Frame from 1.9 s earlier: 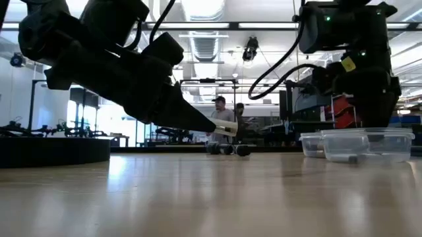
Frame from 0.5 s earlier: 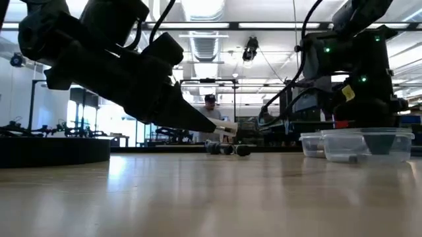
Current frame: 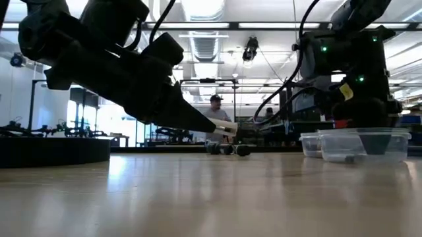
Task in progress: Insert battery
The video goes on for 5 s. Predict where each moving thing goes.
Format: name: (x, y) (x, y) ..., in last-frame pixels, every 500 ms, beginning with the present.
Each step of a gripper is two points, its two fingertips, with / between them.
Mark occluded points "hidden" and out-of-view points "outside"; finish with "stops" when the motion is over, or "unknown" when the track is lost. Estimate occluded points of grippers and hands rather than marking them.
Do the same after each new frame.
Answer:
white battery holder: (221, 127) (218, 133) (216, 140) (207, 151) (201, 157) stops
small battery: (375, 157) (343, 138) (311, 119) (247, 111) (209, 122) (201, 137) (200, 146) (202, 149) stops
small battery: (358, 157) (347, 157) (336, 157) (332, 157) stops
small battery: (341, 159) (331, 159) (321, 159) (316, 159) stops
clear plastic container: (364, 145) (354, 145) (345, 145) (341, 145) stops
left gripper: (215, 129)/(212, 124) (211, 135)/(209, 130) (208, 141)/(206, 136) (198, 155)/(198, 150) (193, 163)/(193, 157) stops
right gripper: (377, 157)/(371, 156) (341, 137)/(336, 135) (305, 117)/(301, 114) (239, 106)/(236, 101) (202, 115)/(198, 108) (194, 132)/(190, 125) (194, 144)/(190, 138) (194, 146)/(190, 141) (189, 143)/(185, 138) (184, 139)/(181, 134) (186, 143)/(182, 139)

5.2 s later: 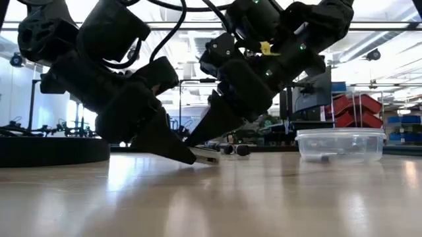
small battery: (202, 152) (200, 151) (200, 152) (199, 153) (198, 154) (198, 158) (198, 163) stops
small battery: (332, 157) (332, 157) (332, 157) (332, 157) (332, 157) (332, 157) (332, 157) (332, 157) (332, 157) (323, 157) (318, 157)
small battery: (316, 159) (316, 159) (316, 159) (316, 159) (316, 159) (316, 159) (316, 159) (316, 159) (316, 159) (308, 159) (304, 159)
clear plastic container: (341, 145) (341, 145) (341, 145) (341, 145) (341, 145) (341, 145) (341, 145) (341, 145) (341, 145) (331, 145) (326, 145)
right gripper: (189, 146)/(185, 142) (238, 111)/(236, 108) (322, 126)/(317, 123) (340, 133)/(336, 131) (340, 139)/(336, 137) (334, 139)/(330, 137) (333, 139)/(328, 137) (336, 142)/(330, 140) (325, 144)/(319, 141) (315, 154)/(307, 152) (310, 157)/(304, 155)

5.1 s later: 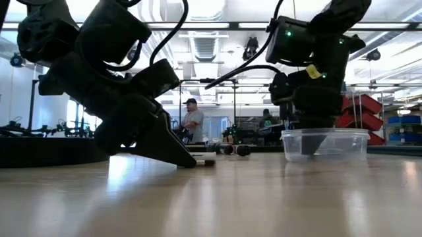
white battery holder: (196, 159) (196, 159) (196, 159) (199, 159) (201, 159) (204, 159) (207, 159) stops
small battery: (198, 163) (198, 163) (198, 163) (201, 163) (204, 163) (206, 163) (210, 162) stops
small battery: (318, 157) (295, 125) (218, 105) (213, 121) (207, 137) (202, 153) (206, 153) stops
right gripper: (309, 157)/(304, 155) (286, 124)/(282, 121) (209, 100)/(205, 95) (204, 118)/(200, 113) (199, 135)/(195, 131) (194, 153)/(191, 149) (197, 153)/(194, 149) (199, 155)/(196, 151) (200, 154)/(197, 150) (198, 146)/(194, 141) (194, 146)/(190, 142)

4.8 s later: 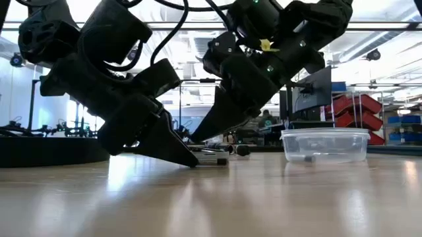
white battery holder: (210, 159) (210, 159) (210, 159) (210, 159) (213, 137) (216, 115) (212, 79) (208, 43) (204, 8) (210, 18) (215, 28)
small battery: (212, 162) (212, 162) (212, 162) (212, 162) (215, 140) (218, 117) (214, 82) (210, 46) (206, 11) (211, 20) (216, 30)
small battery: (207, 151) (210, 154) (210, 154) (210, 154) (213, 132) (216, 110) (211, 75) (207, 40) (202, 5) (208, 15) (213, 25)
left gripper: (196, 165)/(195, 159) (196, 165)/(195, 159) (196, 165)/(195, 159) (196, 165)/(195, 159) (199, 143)/(198, 137) (202, 120)/(202, 115) (202, 88)/(200, 82) (201, 56)/(198, 49) (200, 24)/(196, 16) (197, 42)/(192, 31) (194, 61)/(188, 46)
right gripper: (194, 143)/(190, 138) (193, 151)/(190, 147) (208, 135)/(205, 132) (227, 118)/(222, 113) (226, 102)/(221, 96) (225, 85)/(219, 79) (221, 58)/(216, 53) (217, 31)/(213, 26) (214, 3)/(210, 0) (216, 14)/(212, 10) (219, 25)/(214, 20)

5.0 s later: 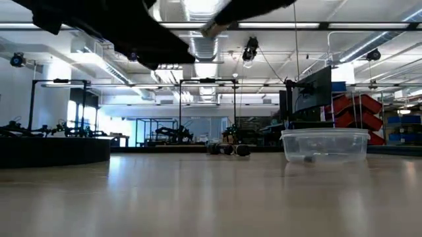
white battery holder: (215, 28) (231, 52) (238, 54) (242, 57) (247, 63) (253, 70) (259, 76) (266, 94) (274, 115) (275, 132) (264, 139)
small battery: (216, 30) (232, 54) (239, 56) (243, 59) (249, 65) (254, 71) (260, 78) (268, 96) (275, 117) (277, 134) (265, 140)
small battery: (213, 25) (229, 50) (236, 52) (240, 55) (245, 61) (251, 68) (257, 75) (264, 93) (272, 114) (273, 132) (262, 139)
black flashlight body: (220, 149) (220, 149) (220, 149) (221, 149) (237, 149) (256, 148) (276, 148) (277, 148) (273, 148) (268, 148) (255, 148)
left gripper: (194, 61)/(188, 46) (200, 107)/(198, 102) (212, 133)/(215, 128) (209, 150)/(215, 147) (210, 149)/(216, 145) (214, 143)/(218, 138) (218, 137)/(220, 131) (210, 129)/(203, 125) (199, 121)/(180, 118) (192, 117)/(166, 115) (193, 116)/(178, 112)
right gripper: (219, 25)/(214, 20) (233, 51)/(228, 47) (239, 53)/(235, 49) (243, 56)/(239, 53) (248, 62)/(244, 59) (254, 69)/(249, 67) (259, 76)/(255, 74) (267, 94)/(262, 93) (275, 115)/(270, 114) (276, 132)/(271, 131) (264, 139)/(260, 137)

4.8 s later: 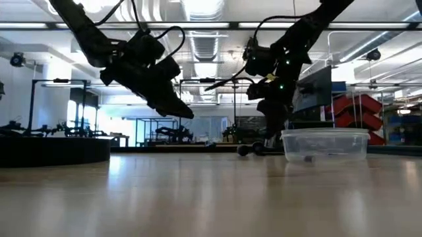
white battery holder: (270, 139) (255, 140) (250, 131) (246, 121) (244, 116) (245, 113) stops
small battery: (272, 140) (256, 141) (251, 132) (247, 123) (246, 117) (246, 114) stops
small battery: (268, 138) (253, 139) (248, 130) (244, 121) (242, 115) (243, 112) stops
black flashlight body: (264, 148) (241, 148) (230, 148) (218, 148) (213, 147) (214, 147) (199, 148) (196, 148) (194, 148) (191, 148) (188, 148)
left gripper: (192, 118)/(165, 115) (195, 114)/(198, 107) (201, 130)/(207, 125) (208, 146)/(216, 144) (210, 152)/(216, 148) (209, 150)/(211, 144) (187, 153)/(191, 147) (200, 132)/(196, 128) (187, 149)/(196, 145) (183, 153)/(190, 149) (179, 153)/(186, 148)
right gripper: (270, 139)/(266, 137) (255, 138)/(251, 136) (251, 129)/(246, 127) (246, 120)/(242, 118) (245, 114)/(240, 111) (246, 110)/(241, 107) stops

